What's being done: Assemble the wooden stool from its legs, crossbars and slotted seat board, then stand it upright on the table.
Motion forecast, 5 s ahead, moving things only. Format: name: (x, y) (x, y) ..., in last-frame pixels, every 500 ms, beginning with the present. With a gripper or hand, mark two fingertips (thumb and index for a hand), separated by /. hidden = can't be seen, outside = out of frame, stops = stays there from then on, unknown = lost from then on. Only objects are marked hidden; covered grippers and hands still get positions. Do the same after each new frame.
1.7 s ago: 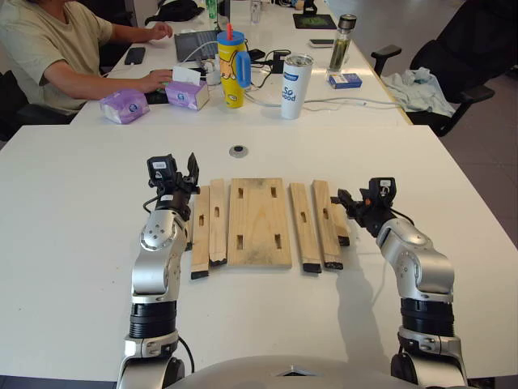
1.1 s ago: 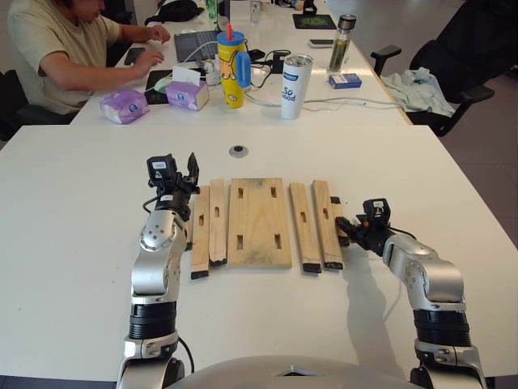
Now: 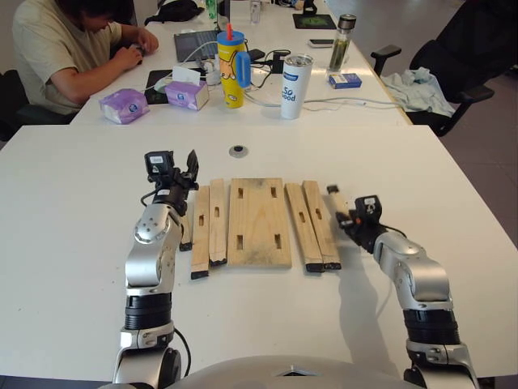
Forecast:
short wooden crossbar: (342, 209) (322, 192) (302, 175) (284, 160) (273, 154) (209, 173) (197, 195) stops
long wooden leg: (218, 221) (218, 221) (218, 221) (218, 221) (218, 221) (218, 221) (218, 221) (215, 221) (208, 222) (201, 223) (201, 222)
long wooden leg: (201, 232) (201, 232) (201, 232) (201, 232) (201, 232) (201, 232) (201, 232) (198, 232) (190, 232) (182, 233) (183, 232)
left gripper: (170, 151)/(193, 149) (206, 144)/(223, 144) (241, 137)/(252, 139) (267, 130)/(273, 133) (253, 122)/(259, 125) (186, 150)/(192, 153) (176, 175)/(182, 177) (179, 178)/(186, 180) (183, 179)/(190, 180) (188, 180)/(195, 180) (183, 160)/(198, 161)
right gripper: (336, 213)/(349, 210) (316, 199)/(329, 193) (296, 184)/(310, 175) (279, 173)/(293, 161) (277, 177)/(291, 162) (304, 176)/(319, 167) (307, 173)/(323, 166) (304, 175)/(320, 168) (303, 179)/(318, 172) (301, 182)/(316, 175) (299, 181)/(313, 175)

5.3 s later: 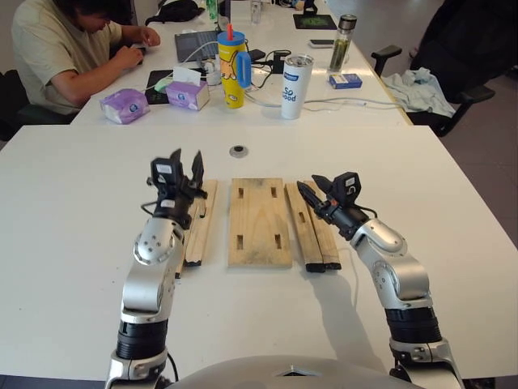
short wooden crossbar: (201, 195) (199, 195) (201, 195) (201, 195) (201, 195) (200, 188) (202, 147) (234, 104) (256, 107) (259, 110) (281, 120)
long wooden leg: (202, 222) (202, 222) (202, 222) (202, 222) (202, 222) (202, 215) (214, 175) (265, 137) (298, 147) (299, 151) (320, 155)
left gripper: (180, 148)/(199, 150) (183, 122)/(206, 124) (191, 136)/(207, 137) (178, 127)/(197, 127) (189, 157)/(207, 158) (192, 173)/(206, 175) (189, 127)/(197, 128) (217, 73)/(228, 78) (237, 73)/(248, 77) (240, 75)/(251, 79) (241, 123)/(253, 131)
right gripper: (297, 181)/(312, 175) (291, 177)/(306, 170) (290, 177)/(304, 171) (291, 177)/(307, 171) (290, 182)/(305, 175) (290, 182)/(305, 176) (297, 166)/(313, 162) (311, 128)/(312, 134) (344, 93)/(314, 111) (334, 104)/(315, 114) (344, 118)/(338, 122)
hand on the right: (149, 41)/(154, 45) (146, 41)/(150, 46) (147, 45)/(151, 52) (146, 46)/(149, 52) (146, 45)/(149, 51) (145, 44)/(149, 49) (143, 49)/(146, 55) stops

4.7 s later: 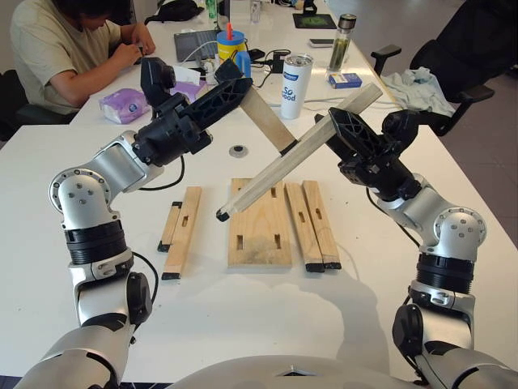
slotted wooden seat board: (258, 222) (258, 222) (258, 222) (258, 222) (257, 222) (256, 223) (253, 217) (249, 211) (245, 209) (244, 209) (248, 205)
short wooden crossbar: (260, 111) (295, 126) (304, 155) (288, 177) (270, 191) (256, 212) (253, 213) (250, 206) (245, 204) (244, 203) (248, 199)
long wooden leg: (299, 152) (333, 157) (341, 175) (324, 191) (311, 197) (301, 208) (297, 206) (294, 199) (288, 197) (287, 197) (291, 193)
left gripper: (241, 75)/(253, 80) (240, 154)/(253, 165) (256, 233)/(264, 254) (266, 247)/(269, 273) (264, 248)/(267, 273) (263, 250)/(266, 275) (262, 243)/(266, 267) (258, 236)/(264, 259) (253, 233)/(259, 256) (253, 233)/(258, 255) (256, 228)/(262, 250)
right gripper: (329, 109)/(316, 116) (354, 124)/(352, 126) (353, 150)/(354, 146) (332, 168)/(332, 161) (313, 180)/(311, 167) (297, 206)/(295, 185) (296, 217)/(296, 189) (297, 217)/(305, 195) (295, 221)/(312, 211) (291, 230)/(311, 223) (290, 236)/(309, 229)

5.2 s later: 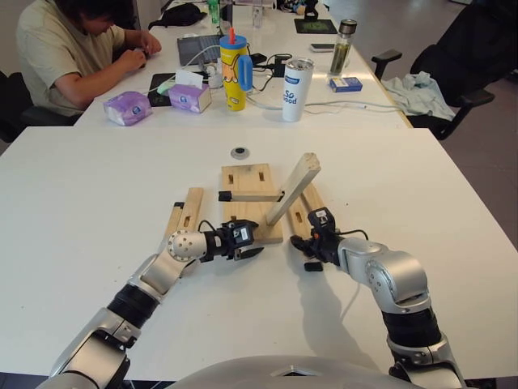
slotted wooden seat board: (250, 203) (251, 198) (250, 198) (249, 199) (249, 199) (249, 199) (249, 199) (250, 199) (257, 194) stops
short wooden crossbar: (252, 196) (255, 190) (253, 190) (253, 190) (253, 190) (253, 190) (253, 190) (254, 190) (267, 183) stops
long wooden leg: (294, 190) (296, 183) (295, 183) (294, 183) (294, 183) (294, 183) (294, 183) (296, 182) (306, 172) stops
long wooden leg: (302, 227) (316, 182) (336, 98) (322, 109) (291, 177) (283, 207) (253, 237) (177, 181) (188, 175) (209, 180) (217, 182)
left gripper: (259, 225)/(264, 247) (261, 220)/(266, 241) (270, 216)/(280, 239) (263, 183)/(272, 203) (247, 144)/(256, 156) (255, 152)/(257, 160) (236, 184)/(240, 192) (159, 137)/(165, 143) (174, 137)/(183, 146) (201, 145)/(211, 158) (211, 153)/(219, 168)
right gripper: (291, 237)/(309, 230) (306, 188)/(325, 186) (327, 110)/(347, 110) (326, 134)/(341, 127) (313, 214)/(319, 195) (307, 237)/(308, 216) (295, 233)/(289, 216) (249, 218)/(265, 212) (254, 216)/(274, 209) (246, 227)/(266, 214) (242, 229)/(261, 215)

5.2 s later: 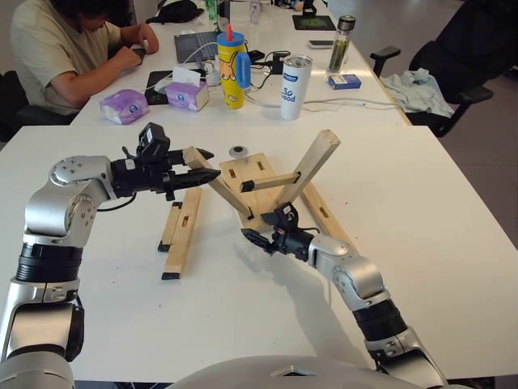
long wooden leg: (219, 183) (234, 182) (243, 186) (243, 186) (243, 185) (242, 184) (239, 186) (236, 186) stops
left gripper: (214, 156)/(221, 172) (238, 154)/(244, 171) (248, 159)/(257, 176) (249, 159)/(257, 176) (249, 158)/(256, 175) (249, 163)/(256, 181) (245, 176)/(253, 196) (221, 157)/(233, 180) (184, 93)/(206, 117) (211, 97)/(241, 113) (239, 101)/(277, 109)
right gripper: (241, 229)/(261, 215) (238, 229)/(257, 215) (240, 230)/(260, 217) (258, 185)/(273, 175) (263, 156)/(276, 147) (268, 176)/(279, 170) (265, 202)/(276, 195) (263, 220)/(273, 214) (261, 220)/(270, 214) stops
hand on the left: (136, 53)/(142, 61) (142, 56)/(148, 62) (147, 61)/(153, 67) (145, 61)/(151, 67) (146, 60)/(151, 65) (146, 59)/(152, 63) (142, 56)/(147, 60) (138, 54)/(143, 58) (135, 54)/(140, 59) (136, 57)/(141, 62) (137, 60)/(142, 65)
hand on the right: (146, 46)/(150, 53) (152, 48)/(156, 54) (158, 53)/(161, 61) (157, 53)/(160, 59) (158, 49)/(163, 54) (158, 47)/(163, 51) (154, 44)/(159, 48) (151, 41)/(156, 46) (151, 41)/(156, 47) (151, 45)/(156, 51) (151, 49)/(155, 54)

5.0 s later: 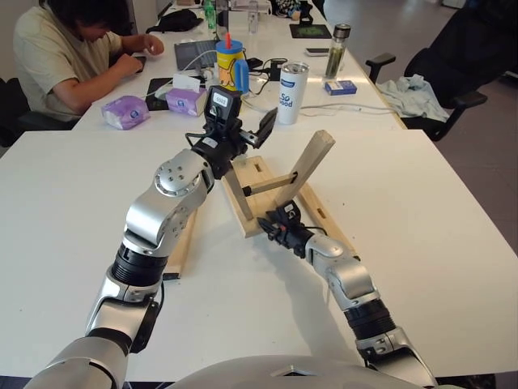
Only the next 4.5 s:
slotted wooden seat board: (257, 195) (253, 194) (250, 194) (247, 193) (244, 194) (239, 199) (236, 220) (238, 217) (251, 211) (258, 215)
short wooden crossbar: (270, 185) (262, 185) (255, 185) (248, 186) (241, 188) (227, 194) (200, 206) (203, 199) (214, 167) (238, 157)
long wooden leg: (304, 170) (299, 173) (293, 175) (287, 177) (278, 182) (263, 194) (226, 224) (226, 208) (227, 144) (263, 140)
long wooden leg: (183, 233) (182, 233) (181, 233) (180, 233) (183, 232) (183, 232) (173, 232) stops
short wooden crossbar: hidden hidden hidden (168, 228) hidden (170, 226) (158, 225) stops
long wooden leg: (234, 186) (226, 185) (217, 183) (209, 181) (202, 181) (186, 181) (171, 183) (177, 183) (196, 180) (210, 156)
left gripper: (239, 101)/(277, 109) (201, 117)/(240, 121) (164, 132)/(203, 133) (126, 148)/(167, 145) (161, 175)/(190, 182) (183, 224)/(193, 252) (195, 245)/(204, 274) (230, 257)/(239, 287) (218, 220)/(231, 244) (200, 191)/(218, 205)
right gripper: (257, 218)/(267, 211) (291, 195)/(303, 191) (325, 173)/(339, 170) (359, 150)/(375, 150) (284, 170)/(295, 159) (270, 180)/(271, 162) (263, 201)/(266, 188) (272, 204)/(275, 192) (275, 220)/(276, 206) (251, 203)/(257, 190)
hand on the left: (137, 60)/(142, 65) (128, 52)/(131, 54) (120, 44)/(119, 43) (112, 36)/(107, 32) (124, 37)/(121, 34) (133, 45)/(138, 49) (134, 47)/(139, 51) (135, 49)/(141, 53) stops
hand on the right: (151, 49)/(155, 54) (147, 48)/(151, 54) (144, 47)/(147, 53) stops

